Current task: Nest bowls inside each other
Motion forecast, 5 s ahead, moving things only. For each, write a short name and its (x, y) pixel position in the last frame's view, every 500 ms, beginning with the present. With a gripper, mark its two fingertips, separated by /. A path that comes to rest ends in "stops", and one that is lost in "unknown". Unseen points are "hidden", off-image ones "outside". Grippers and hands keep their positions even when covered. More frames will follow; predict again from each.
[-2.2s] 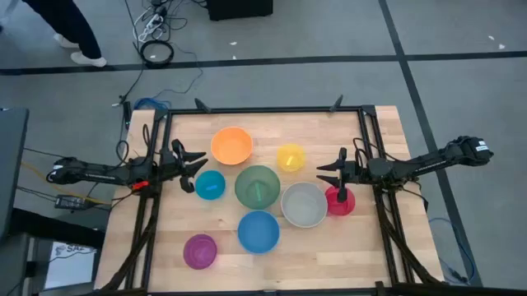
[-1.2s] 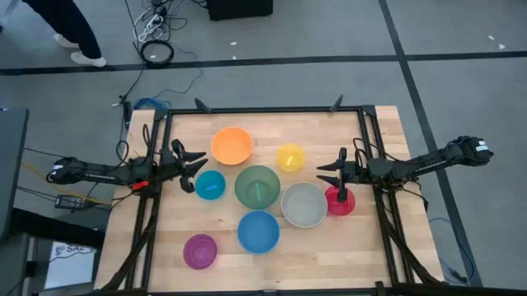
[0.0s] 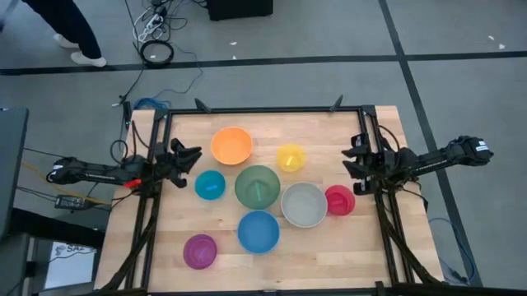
gray bowl: (304, 205) (304, 205) (304, 205) (304, 205) (304, 205) (304, 203) (298, 199) (279, 190) (261, 182) stops
robot's left gripper: (201, 149)/(201, 154) (194, 139)/(195, 143) (210, 142)/(213, 148) (218, 155)/(219, 161) (217, 150)/(217, 157) (219, 145)/(219, 152) (220, 144)/(221, 151) (228, 141)/(229, 147) (223, 133)/(224, 139) (221, 154)/(219, 160) (224, 159)/(223, 165)
robot's right gripper: (344, 161)/(343, 153) (345, 140)/(347, 133) (316, 131)/(320, 125) (320, 165)/(324, 160) (313, 188)/(318, 181) (309, 189)/(314, 182) (306, 184)/(306, 184) (280, 167)/(280, 167) (267, 168)/(269, 166) (279, 155)/(283, 148) (283, 151)/(287, 144)

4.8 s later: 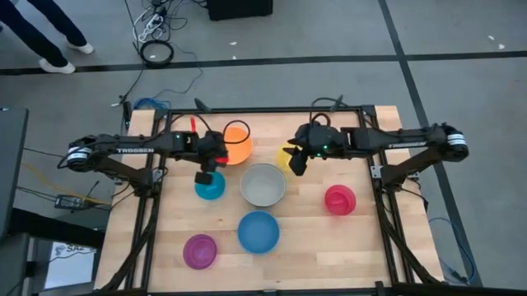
orange bowl: (231, 146) (231, 146) (238, 146) (258, 148) (267, 158) (270, 160) (271, 159) (270, 159) (268, 167) (264, 180) (263, 185)
robot's left gripper: (222, 158)/(221, 164) (227, 161)/(227, 167) (238, 154)/(238, 154) (258, 166)/(258, 166) (264, 180)/(264, 181) (269, 174)/(269, 181) (262, 182)/(261, 188) (265, 160)/(265, 166) (257, 176)/(257, 181) (258, 170)/(257, 176) (230, 148)/(230, 154)
robot's right gripper: (284, 149)/(287, 143) (282, 153)/(286, 147) (285, 152)/(289, 145) (296, 149)/(301, 143) (307, 153)/(311, 147) (308, 154)/(312, 147) (308, 154)/(313, 147) (308, 154)/(312, 148) (308, 157)/(312, 151) (308, 156)/(312, 151) (323, 161)/(329, 156)

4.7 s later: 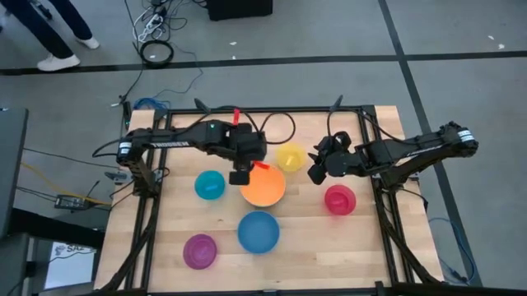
blue bowl: (259, 232) (259, 232) (256, 233) (253, 234) (250, 235) (250, 235) (250, 235) (250, 235) (255, 240) (261, 237) (260, 210)
robot's left gripper: (249, 154)/(248, 160) (214, 148)/(215, 154) (216, 183)/(216, 189) (225, 190)/(225, 197) (223, 202)/(222, 209) (224, 208)/(224, 215) (225, 207)/(225, 214) (226, 207)/(226, 213) (226, 206)/(226, 213) (226, 206)/(226, 212) (233, 203)/(233, 210)
robot's right gripper: (309, 155)/(313, 149) (326, 173)/(330, 168) (302, 209)/(305, 204) (277, 226)/(280, 220) (269, 231)/(272, 225) (270, 227)/(274, 221) (271, 229)/(275, 223) (267, 231)/(271, 224) (264, 231)/(268, 225) (265, 228)/(265, 228) (263, 179)/(263, 179)

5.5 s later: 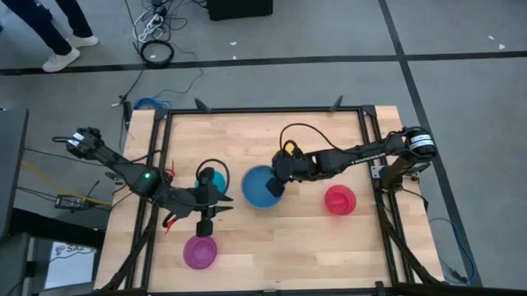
small teal bowl: (210, 185) (210, 185) (210, 185) (210, 185) (210, 184) (214, 183) (233, 178) (252, 178) (262, 182) stops
robot's left gripper: (233, 201)/(233, 208) (225, 198)/(225, 204) (216, 193)/(217, 199) (213, 196)/(215, 201) (212, 193)/(215, 198) (217, 196)/(217, 196) (239, 191)/(239, 191) (258, 200)/(258, 201) (263, 199)/(263, 202) (264, 197)/(265, 204) (226, 203)/(227, 210)
robot's right gripper: (271, 173)/(272, 171) (273, 175)/(278, 169) (285, 191)/(290, 184) (287, 203)/(292, 197) (287, 203)/(291, 196) (287, 203)/(291, 196) (287, 201)/(292, 195) (289, 201)/(294, 195) (293, 201)/(298, 195) (293, 201)/(298, 194) (326, 212)/(332, 207)

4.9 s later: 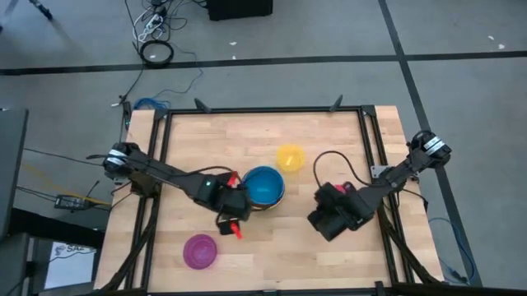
small pink bowl: (340, 201) (340, 200) (340, 200) (339, 200) (312, 187) (287, 176) (272, 172) (269, 179) (263, 184) stops
robot's left gripper: (235, 202)/(235, 209) (211, 206)/(212, 214) (205, 201)/(206, 209) (205, 198)/(206, 205) (199, 191)/(201, 199) (190, 182)/(192, 190) (191, 184)/(193, 191) (195, 193)/(197, 199) (197, 196)/(200, 203) (192, 226)/(193, 233) (191, 230)/(192, 237)
robot's right gripper: (319, 205)/(325, 200) (329, 214)/(335, 209) (325, 211)/(331, 207) (326, 208)/(331, 204) (311, 204)/(311, 204) (263, 182)/(263, 182) (267, 187)/(267, 187) (266, 189)/(267, 186) (264, 191)/(267, 185) (276, 209)/(279, 203) (281, 213)/(283, 208)

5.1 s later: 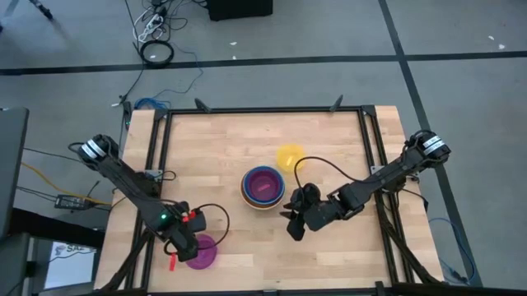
small yellow bowl: (291, 158) (291, 158) (291, 158) (291, 158) (291, 158) (293, 157) (298, 156) (284, 167) (271, 178) (263, 185) (263, 185)
robot's left gripper: (192, 231)/(193, 238) (193, 231)/(194, 238) (205, 231)/(205, 238) (213, 218)/(214, 226) (219, 211)/(220, 219) (222, 205)/(223, 213) (224, 200)/(225, 208) (224, 201)/(225, 209) (228, 204)/(229, 212) (221, 214)/(222, 222) (191, 231)/(192, 238)
robot's right gripper: (281, 214)/(283, 208) (285, 186)/(289, 181) (295, 173)/(300, 166) (296, 170)/(299, 162) (297, 175)/(297, 166) (292, 171)/(292, 162) (295, 171)/(295, 170) (273, 167)/(273, 167) (261, 199)/(261, 199) (265, 198)/(266, 189) (292, 206)/(296, 195)

